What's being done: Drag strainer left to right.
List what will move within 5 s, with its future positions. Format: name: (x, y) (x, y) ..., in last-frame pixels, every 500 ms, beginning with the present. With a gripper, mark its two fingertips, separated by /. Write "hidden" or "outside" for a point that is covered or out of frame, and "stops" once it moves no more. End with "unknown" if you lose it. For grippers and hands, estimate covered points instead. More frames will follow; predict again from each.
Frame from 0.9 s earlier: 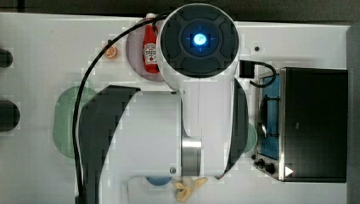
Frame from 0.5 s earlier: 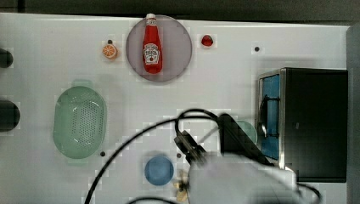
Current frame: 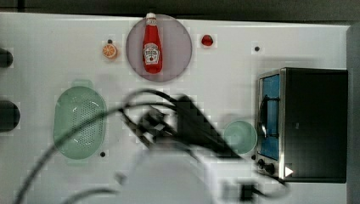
green oval strainer: (80, 122) (80, 122) (80, 122) (82, 122) (85, 123) (90, 122) (101, 117) (121, 117) (143, 117) (169, 118) (188, 121)
gripper: (185, 156)/(155, 120) (92, 151)/(74, 124) (68, 148)/(59, 122) (90, 137)/(87, 113) (100, 135)/(100, 113) (109, 131)/(108, 109) (118, 125)/(119, 103) (137, 126)/(139, 104) (158, 127)/(161, 105) (183, 129)/(185, 107) (208, 134)/(211, 112)

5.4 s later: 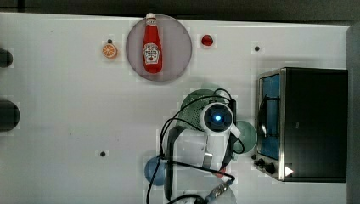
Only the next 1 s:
gripper: (211, 133)/(211, 110) (199, 138)/(189, 114) (208, 138)/(184, 108)

